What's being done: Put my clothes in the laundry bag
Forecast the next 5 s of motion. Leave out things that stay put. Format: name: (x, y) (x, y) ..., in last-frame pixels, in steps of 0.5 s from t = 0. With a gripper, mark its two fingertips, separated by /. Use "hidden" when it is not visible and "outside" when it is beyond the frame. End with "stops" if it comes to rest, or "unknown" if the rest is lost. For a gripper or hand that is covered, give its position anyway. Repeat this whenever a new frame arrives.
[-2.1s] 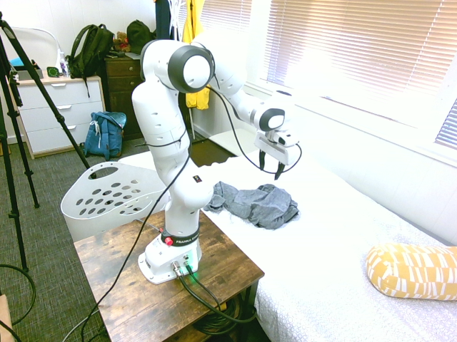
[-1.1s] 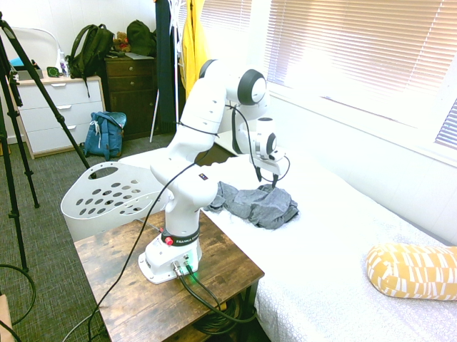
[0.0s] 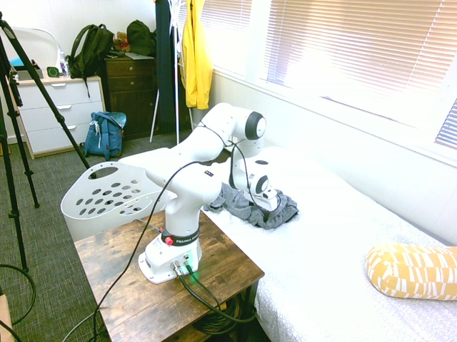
gray shirt: (253, 205) (253, 205) (253, 204) (252, 198) (245, 176) (203, 148) (144, 148) (123, 168) (130, 191) (149, 205) (149, 205)
gripper: (265, 219)/(254, 212) (262, 217)/(254, 212) (260, 210)/(257, 208) (265, 192)/(264, 192) (257, 134)/(256, 133) (188, 79)/(188, 79) (117, 76)/(117, 76) (89, 131)/(88, 131) (91, 154)/(90, 154) (98, 153)/(91, 153) (135, 145)/(122, 143)

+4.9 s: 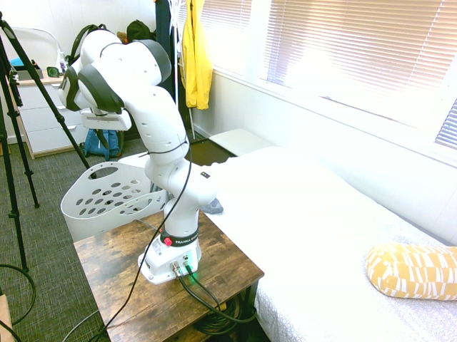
gray shirt: (149, 205) (149, 205) (149, 205) (149, 205) (149, 205) (147, 203) (146, 203) (147, 203) (148, 202) (150, 187) (137, 180)
gripper: (123, 146)/(111, 145) (170, 148)/(156, 145) (182, 174)/(171, 169) (190, 180)/(181, 177) (181, 179)/(172, 176) (171, 179)/(162, 176) (169, 181)/(162, 176) (170, 179)/(166, 176) (172, 178)/(171, 177) (174, 150)/(174, 150) (117, 133)/(117, 133)

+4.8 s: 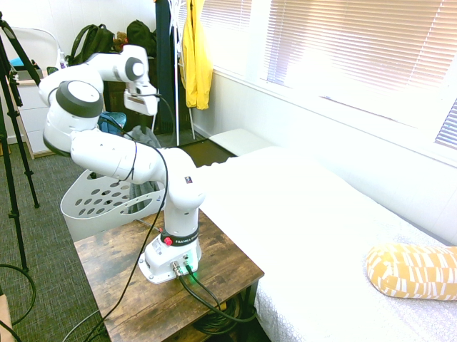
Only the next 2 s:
gray shirt: (145, 175) (125, 187) (111, 196) hidden hidden
gripper: (142, 132)/(142, 132) (108, 145)/(107, 145) (112, 145)/(110, 145) (176, 133)/(170, 131) (252, 134)/(240, 133)

